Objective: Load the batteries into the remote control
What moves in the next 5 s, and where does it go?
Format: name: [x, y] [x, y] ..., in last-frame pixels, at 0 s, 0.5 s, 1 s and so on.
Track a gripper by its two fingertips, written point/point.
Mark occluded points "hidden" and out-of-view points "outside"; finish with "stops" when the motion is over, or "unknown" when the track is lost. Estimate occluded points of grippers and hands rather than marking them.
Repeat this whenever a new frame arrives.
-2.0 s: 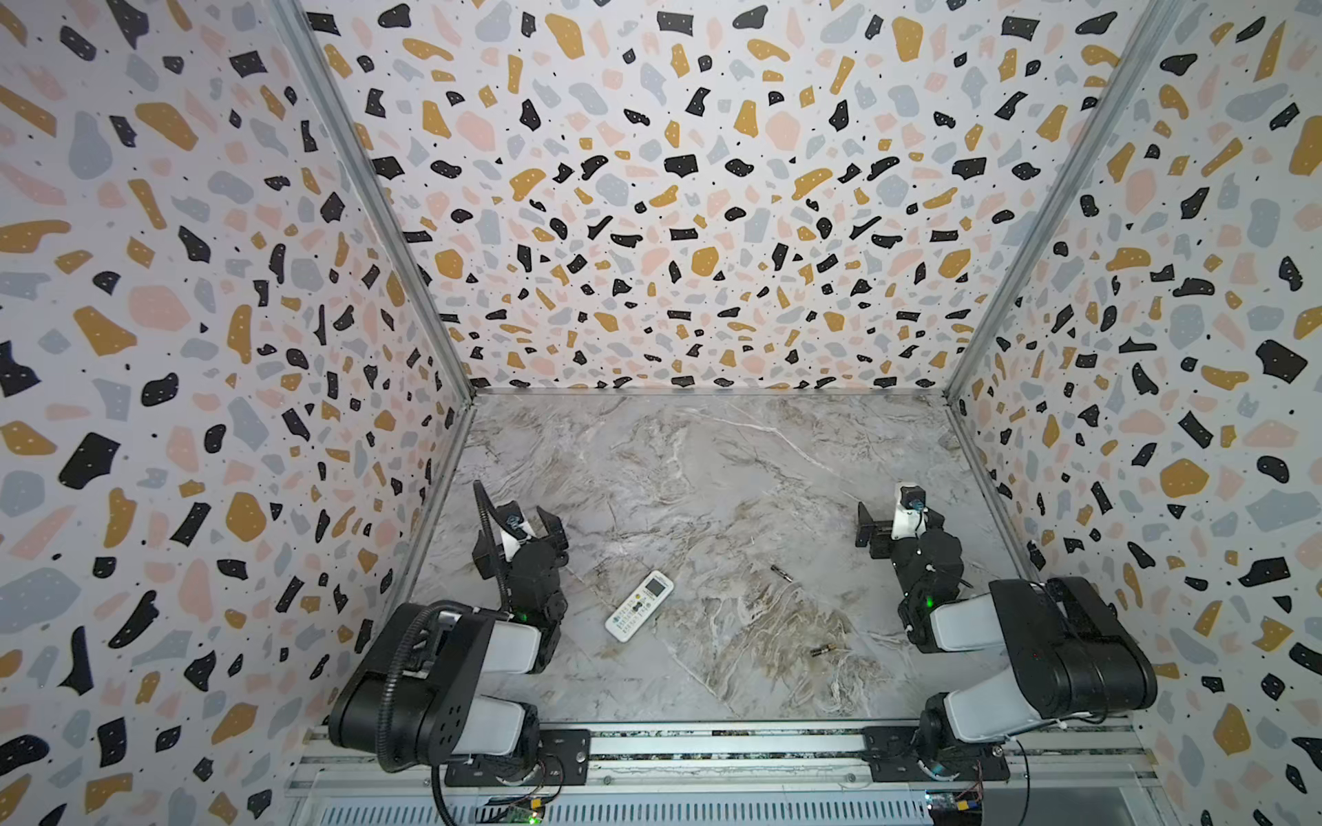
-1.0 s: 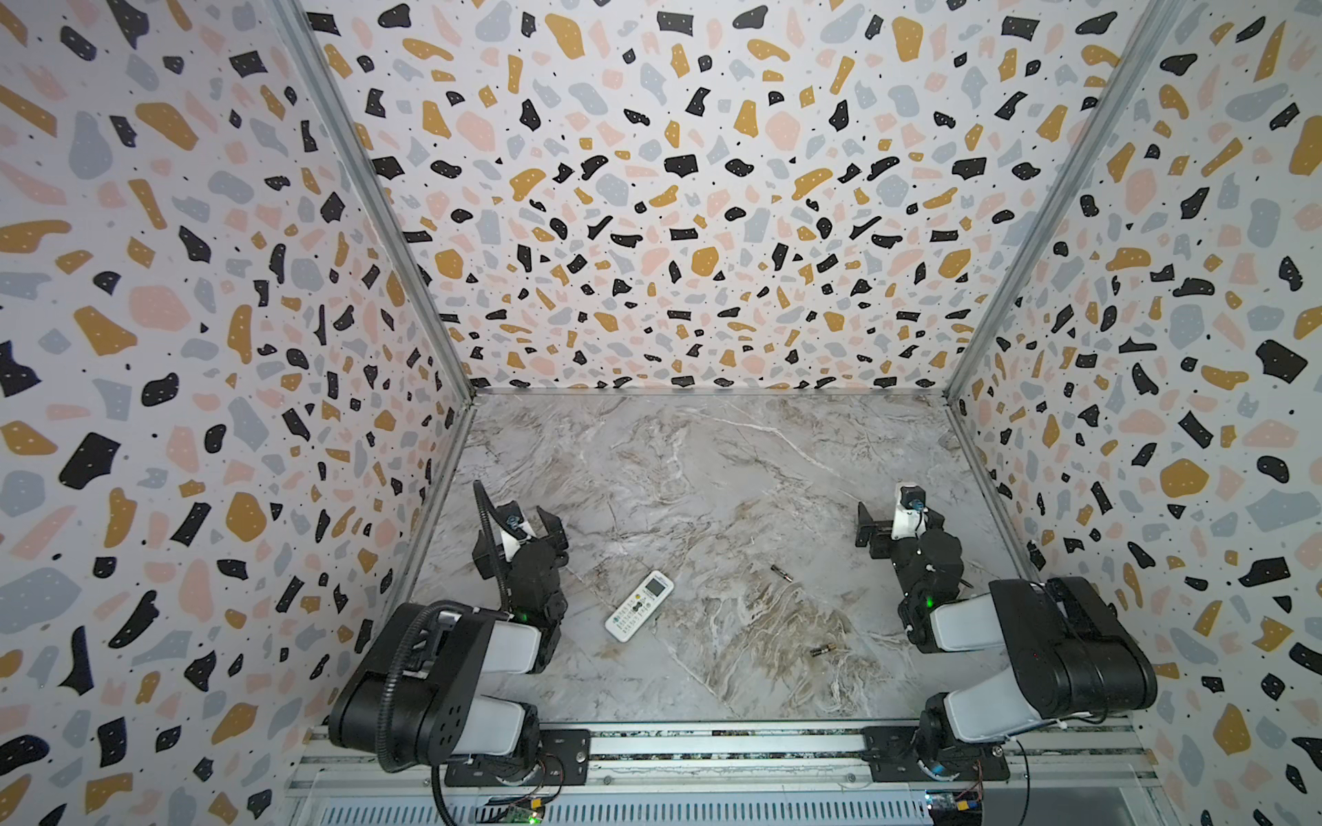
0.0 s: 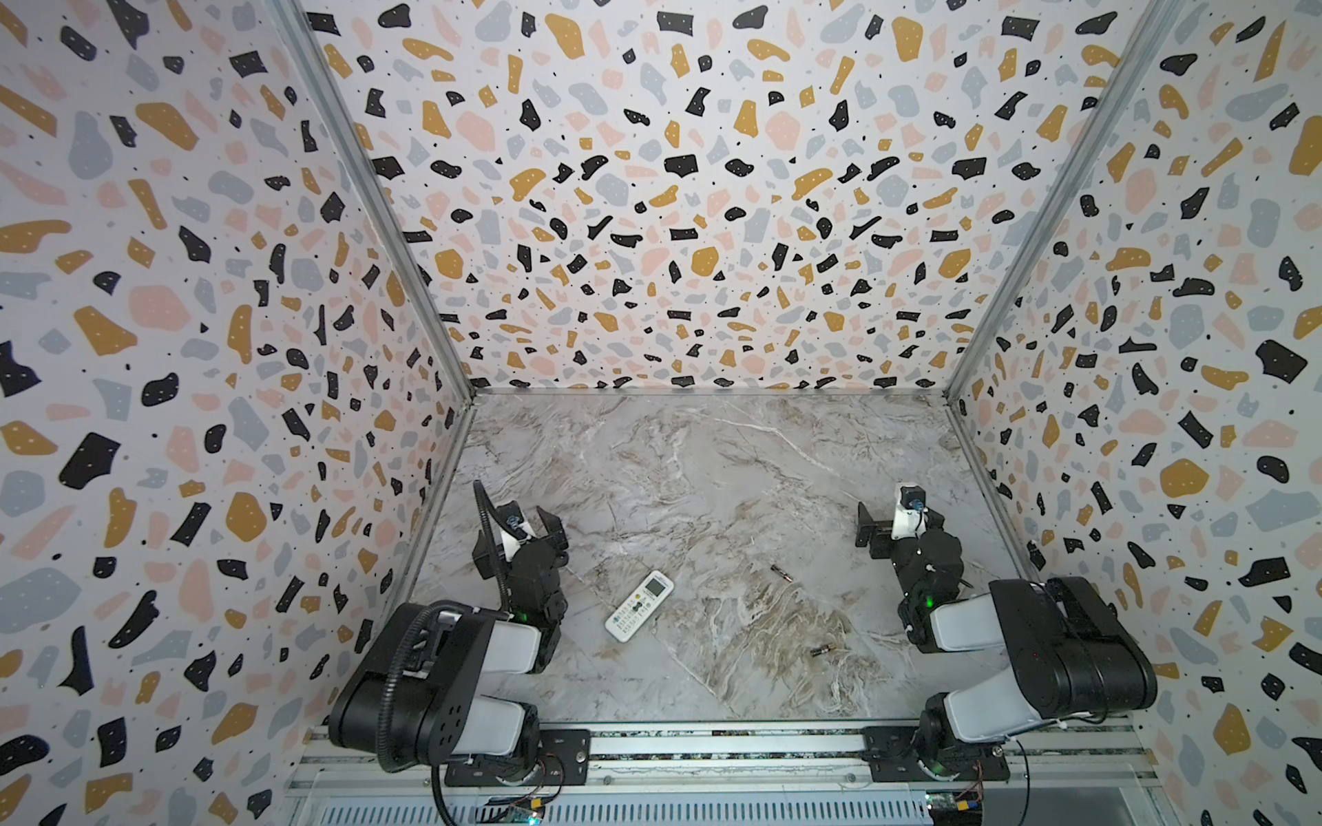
white remote control: [638, 605] [638, 605] [638, 605] [638, 605] [638, 605] [638, 605] [640, 605] [655, 600] [698, 551] [725, 522] [736, 523]
robot's left gripper: [481, 529]/[534, 508] [481, 528]/[534, 507] [489, 496]/[544, 473] [590, 530]/[642, 529] [634, 567]/[682, 582] [635, 581]/[675, 598] [641, 583]/[670, 595] [653, 578]/[676, 587] [701, 518]/[723, 524] [728, 490]/[745, 498] [741, 490]/[753, 501]
robot's right gripper: [861, 504]/[913, 503] [863, 504]/[915, 503] [869, 474]/[926, 478] [786, 520]/[832, 503] [753, 558]/[788, 529] [754, 555]/[788, 524] [754, 555]/[789, 524] [753, 555]/[787, 523] [751, 549]/[773, 519] [750, 563]/[748, 523] [741, 571]/[734, 533]

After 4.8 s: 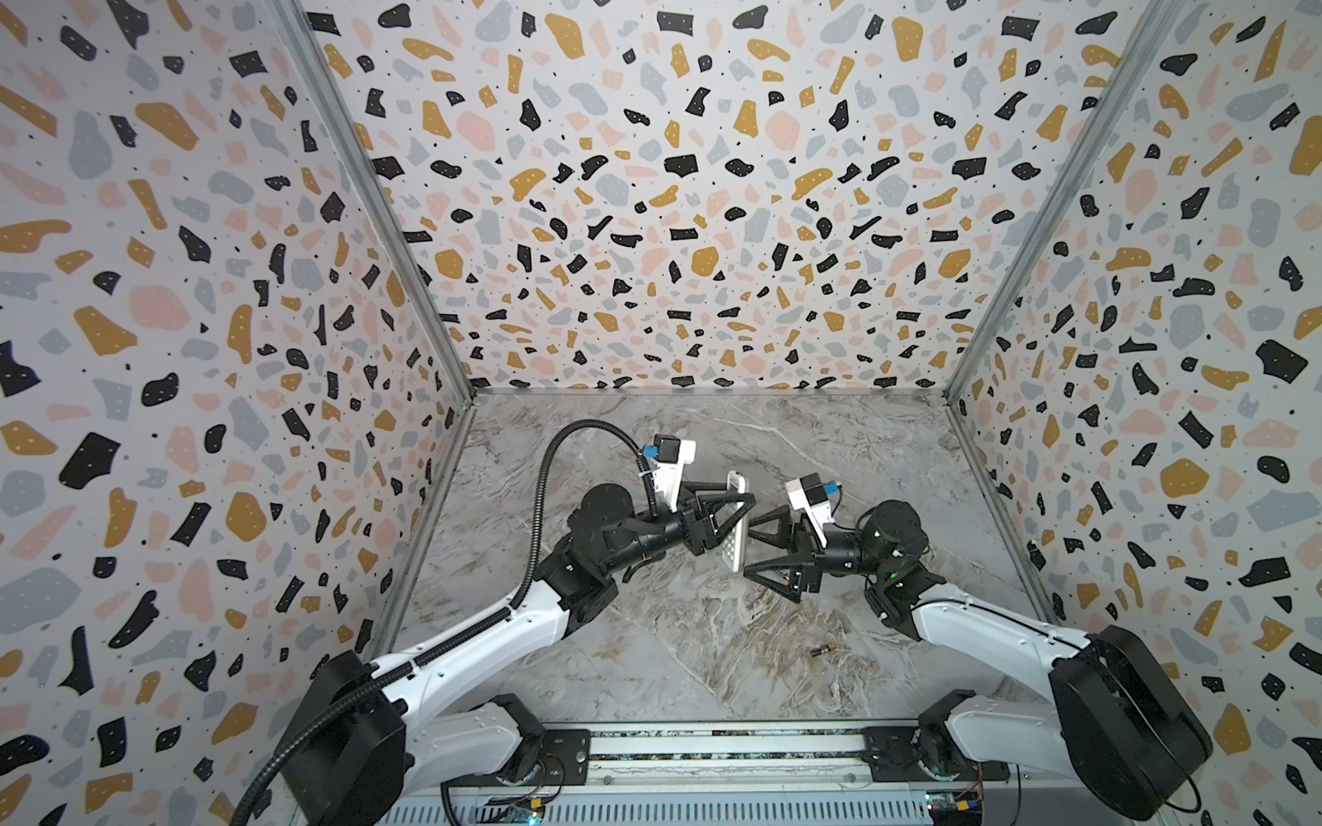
white remote control: [735, 522] [738, 524] [740, 525] [742, 527] [743, 519] [745, 511] [745, 516] [748, 516] [748, 516] [744, 520] [699, 547]
white battery cover: hidden hidden hidden hidden hidden [746, 531] hidden hidden hidden hidden [696, 572]
robot's left gripper: [738, 490]/[752, 500] [743, 492]/[755, 504] [745, 493]/[756, 505] [747, 493]/[758, 506] [721, 490]/[750, 505] [713, 495]/[740, 504] [735, 492]/[756, 497] [741, 492]/[757, 495] [745, 492]/[755, 494] [744, 493]/[753, 494] [698, 516]/[706, 517]
robot's right gripper: [744, 571]/[738, 531] [741, 566]/[732, 533] [742, 564]/[730, 535] [739, 560]/[729, 541] [735, 551]/[734, 533] [735, 541]/[748, 527] [736, 543]/[751, 528] [736, 544]/[752, 528] [736, 545]/[752, 529] [732, 548]/[752, 527] [736, 563]/[761, 522]

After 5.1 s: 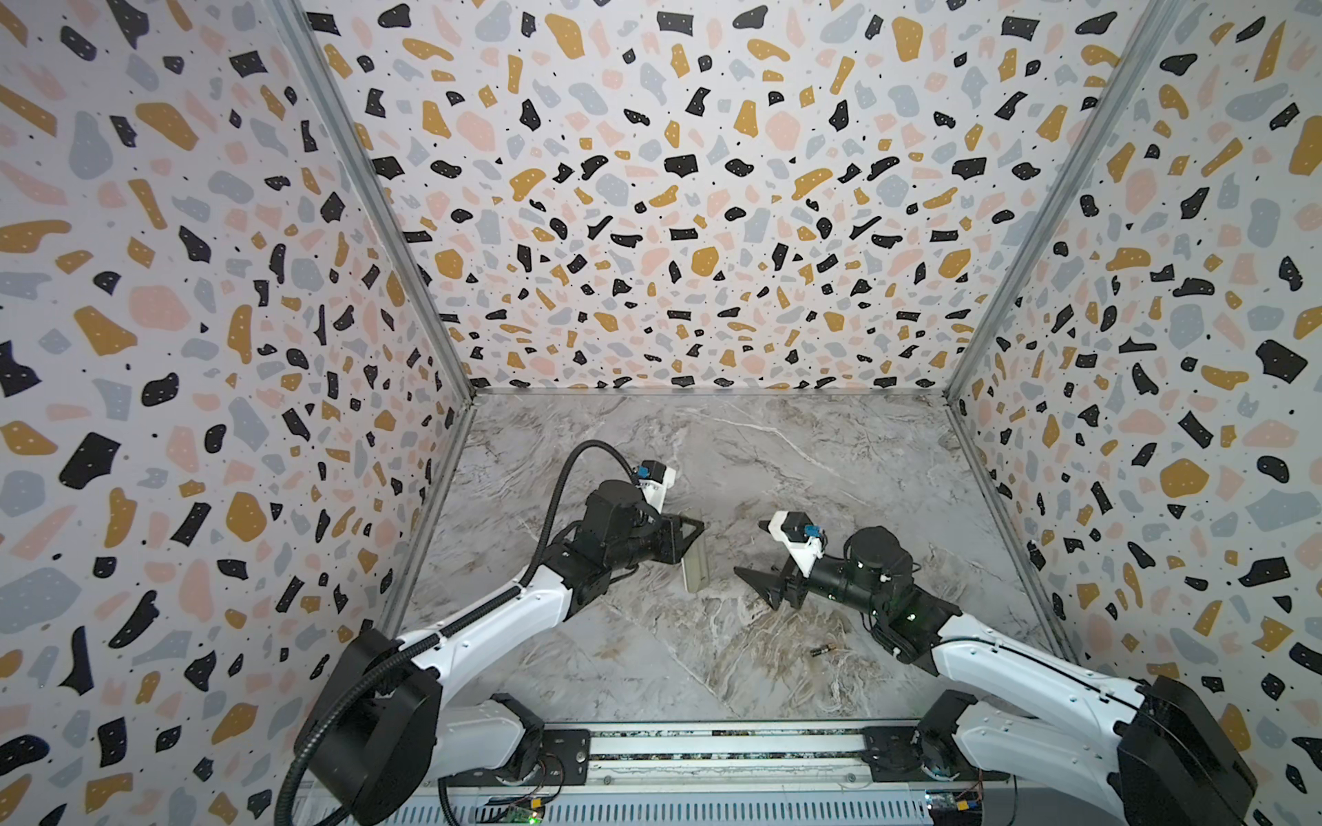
white remote control: [692, 551] [683, 595] [676, 623] [673, 626] [674, 625] [676, 618] [680, 611] stops
white battery cover: [696, 572] [685, 615] [677, 642] [673, 644] [674, 643] [676, 636] [680, 630] stops
robot's left gripper: [693, 525]/[701, 526] [686, 583]/[693, 584] [683, 593]/[690, 593] [680, 595]/[687, 595] [676, 596]/[683, 595] [676, 595]/[683, 593] [689, 576]/[694, 575] stops
robot's right gripper: [734, 570]/[758, 527] [701, 635]/[710, 592] [695, 636]/[699, 610] [683, 649]/[686, 623] [681, 653]/[683, 625] [675, 651]/[678, 621] [685, 636]/[695, 586] stops

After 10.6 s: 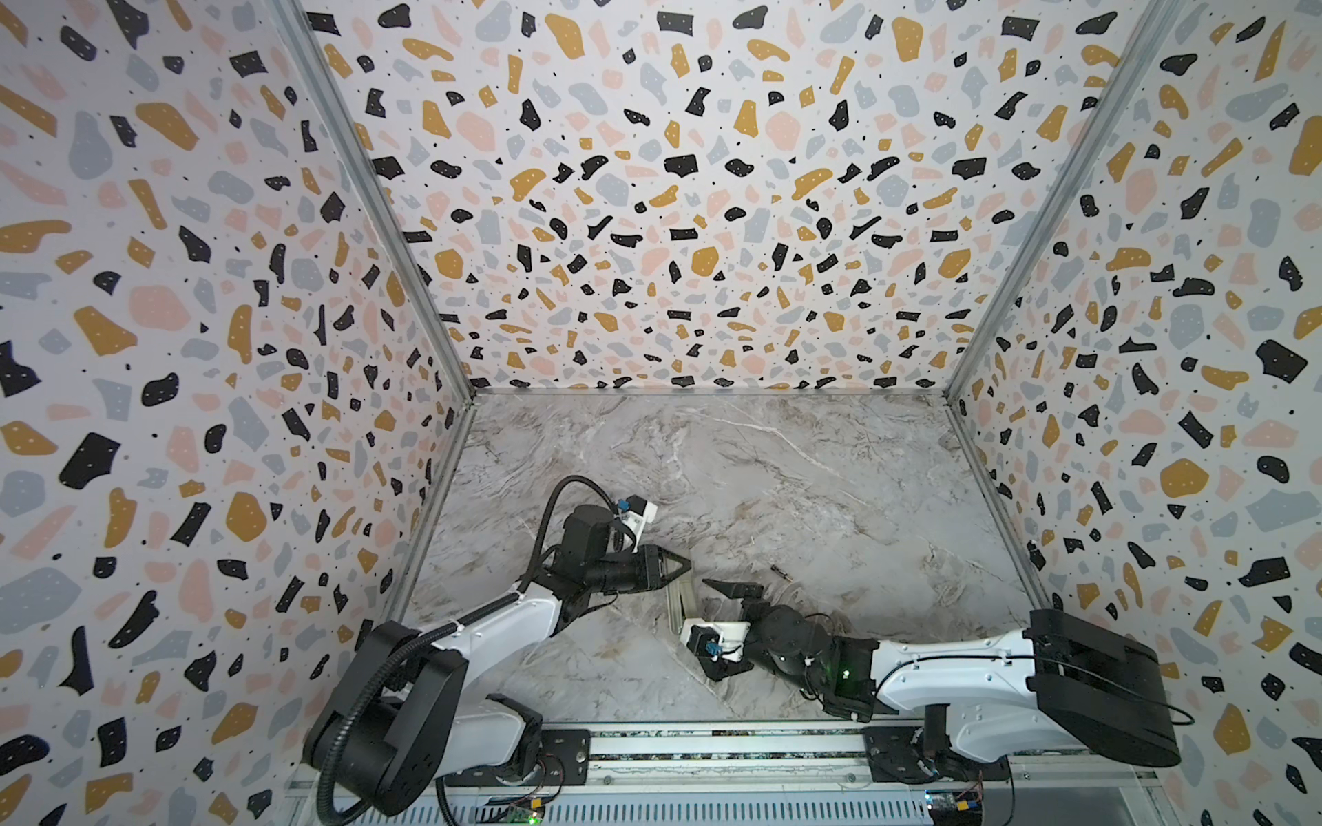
white remote control: [680, 595] [668, 552] [683, 549] [697, 549] [701, 550] [702, 551] [702, 551] [701, 550] [698, 545] [677, 545] [675, 555]
white battery cover: [684, 615] [678, 571] [693, 566] [705, 566] [709, 568] [711, 568] [713, 568] [713, 567] [715, 566] [730, 570] [743, 582]
robot's left gripper: [681, 565]/[687, 564] [669, 527]/[675, 525] [678, 520]/[684, 517] [687, 520]/[695, 518] [690, 523]/[698, 522] [695, 523]/[703, 521] [695, 524]/[703, 523] [694, 524]/[702, 523] [688, 521]/[697, 519] [665, 516]/[673, 514] [667, 528]/[676, 526]
robot's right gripper: [689, 636]/[706, 580] [719, 571]/[745, 528] [709, 588]/[727, 551] [709, 584]/[725, 555] [711, 581]/[724, 557] [711, 577]/[721, 559] [713, 575]/[719, 564] [715, 572]/[720, 564] [716, 571]/[721, 563] [723, 564]/[729, 557] [732, 568]/[740, 561]

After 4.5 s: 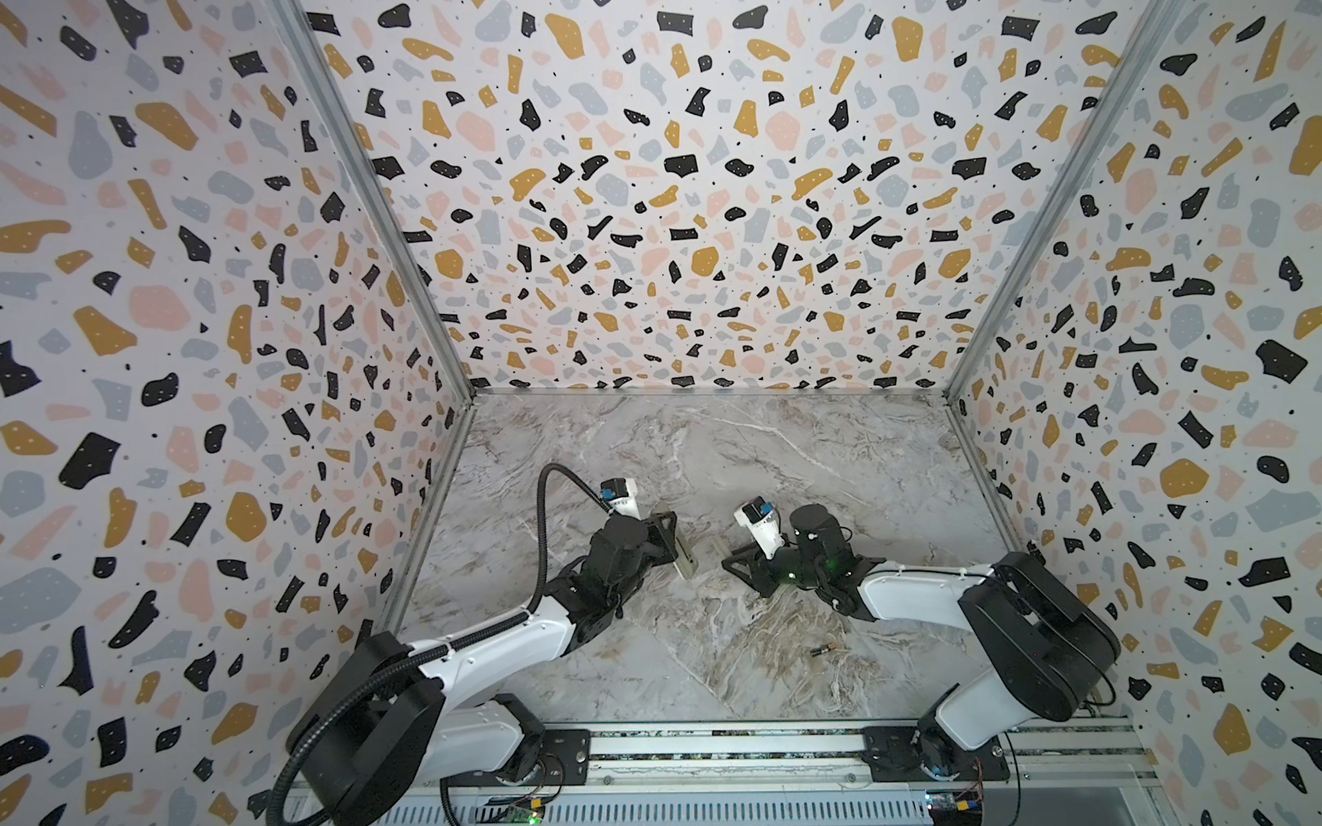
white battery cover: [731, 570] [744, 582] [745, 597] [746, 606] stops
robot's left gripper: [665, 517]/[673, 514] [668, 528]/[676, 526] [669, 527]/[677, 525] [673, 528]/[681, 526] [684, 531]/[692, 531] stops
robot's right gripper: [723, 564]/[730, 557] [732, 568]/[740, 562] [731, 570]/[740, 563] [731, 564]/[745, 554] [746, 553]/[772, 538] [785, 597]/[826, 597] [809, 623]/[846, 642] [809, 636]/[843, 654] [807, 641]/[834, 656] [807, 645]/[831, 657] [815, 649]/[826, 654]

